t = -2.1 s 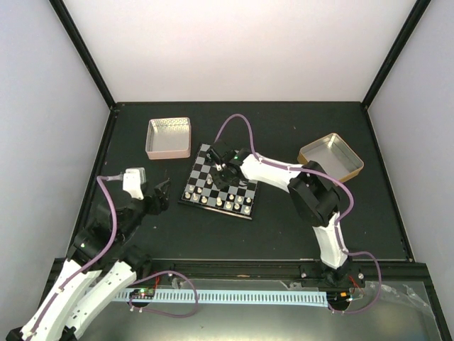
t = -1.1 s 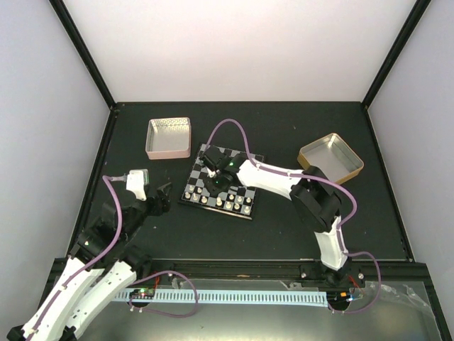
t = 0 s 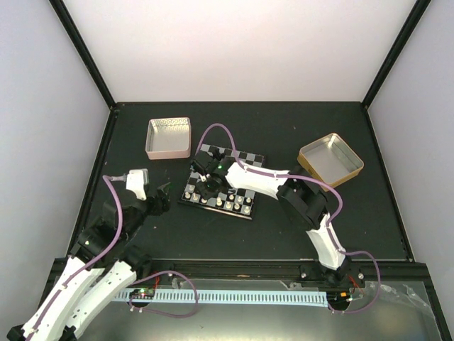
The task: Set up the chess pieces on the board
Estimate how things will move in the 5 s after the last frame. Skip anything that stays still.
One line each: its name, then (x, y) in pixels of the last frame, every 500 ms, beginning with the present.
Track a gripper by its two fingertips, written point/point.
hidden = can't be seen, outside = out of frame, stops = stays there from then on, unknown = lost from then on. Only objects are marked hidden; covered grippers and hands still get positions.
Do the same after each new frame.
left gripper: (172, 183)/(169, 178) (172, 183)/(169, 178) (172, 183)/(169, 178) (172, 183)/(169, 178) (172, 183)/(170, 178) (172, 183)/(170, 178) (172, 183)/(170, 178) (173, 183)/(170, 178) (186, 184)/(182, 179) (202, 185)/(197, 178) (209, 178)/(203, 171)
right gripper: (203, 193)/(207, 189) (202, 191)/(207, 186) (206, 184)/(208, 178) (210, 179)/(211, 173) (209, 180)/(211, 174) (208, 180)/(211, 175) (209, 180)/(211, 175) (210, 181)/(213, 176) (215, 181)/(217, 177) (220, 181)/(221, 176) (213, 178)/(214, 173)

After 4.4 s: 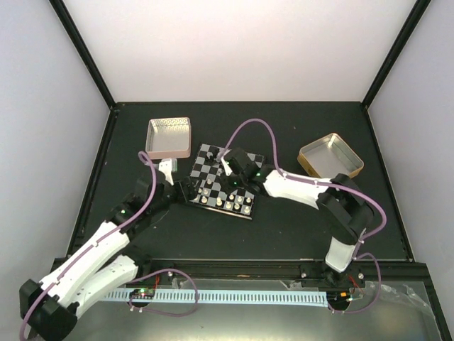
tall white chess piece: hidden (214, 176) (210, 175) (209, 180) (206, 187) hidden hidden hidden hidden hidden hidden
left gripper: (201, 186)/(196, 179) (208, 178)/(202, 171) (212, 177)/(209, 171) (210, 180)/(208, 176) (206, 190)/(205, 184) (209, 197)/(204, 193) (213, 200)/(207, 197) (214, 201)/(208, 200) (214, 202)/(209, 200) (215, 201)/(207, 200) (208, 194)/(202, 190)
right gripper: (221, 182)/(222, 177) (213, 178)/(214, 173) (211, 178)/(213, 173) (212, 180)/(213, 174) (224, 177)/(225, 171) (234, 183)/(235, 176) (237, 185)/(238, 177) (236, 185)/(237, 177) (236, 185)/(236, 177) (236, 185)/(236, 177) (230, 183)/(231, 176)

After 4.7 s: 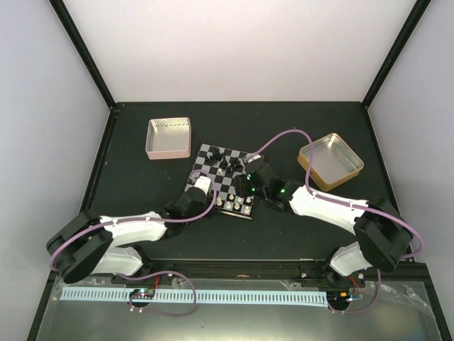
left gripper: (214, 201)/(206, 199) (203, 188)/(198, 183) (192, 181)/(189, 175) (191, 183)/(189, 177) (191, 185)/(188, 179) (193, 187)/(190, 181) (203, 186)/(197, 180) (212, 181)/(207, 175) (211, 179)/(209, 174) (212, 175)/(210, 170) (214, 167)/(213, 161)
right gripper: (236, 185)/(236, 177) (225, 182)/(226, 175) (216, 179)/(219, 172) (217, 177)/(219, 171) (217, 176)/(220, 170) (218, 175)/(221, 170) (218, 177)/(220, 172) (213, 180)/(215, 176) (212, 181)/(214, 176) (215, 178)/(216, 173) (215, 171)/(216, 167)

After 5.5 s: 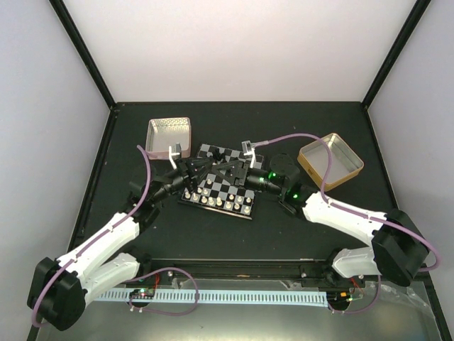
white pawn: (213, 166) (214, 165) (218, 166) (228, 172) hidden hidden hidden (223, 195) stops
left gripper: (212, 164)/(212, 158) (212, 164)/(212, 158) (208, 167)/(208, 161) (193, 178)/(192, 171) (176, 182)/(176, 177) (175, 183)/(174, 180) (175, 183)/(174, 180) (178, 185)/(176, 180) (183, 187)/(181, 182) (188, 190)/(186, 184) (202, 183)/(201, 177)
right gripper: (211, 170)/(213, 166) (213, 168)/(214, 163) (218, 168)/(219, 164) (227, 178)/(229, 173) (222, 189)/(226, 186) (221, 193)/(226, 191) (221, 194)/(226, 192) (221, 195)/(226, 193) (220, 195)/(226, 193) (220, 195)/(226, 193) (231, 191)/(234, 186)

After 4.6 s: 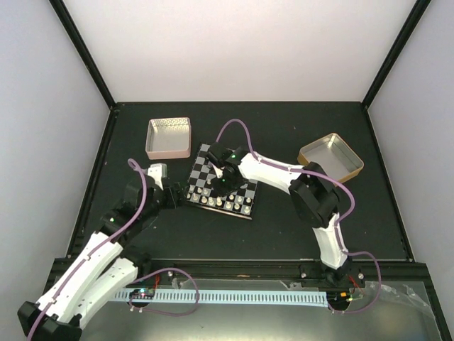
white pawn: (209, 181) (209, 181) hidden hidden hidden hidden hidden hidden hidden (215, 194) (215, 194)
left gripper: (189, 190)/(187, 184) (205, 182)/(204, 175) (212, 180)/(209, 176) (212, 183)/(206, 181) (212, 183)/(207, 182) (214, 187)/(209, 186) (215, 191)/(211, 189) (217, 194)/(212, 193) (218, 194)/(212, 193) (218, 187)/(211, 185) (188, 183)/(184, 183)
right gripper: (220, 195)/(226, 193) (234, 190)/(235, 184) (241, 189)/(241, 182) (243, 190)/(243, 183) (243, 190)/(243, 183) (243, 191)/(243, 184) (243, 191)/(243, 184) (243, 191)/(243, 184) (243, 191)/(243, 184) (247, 188)/(247, 180) (279, 179)/(281, 174)

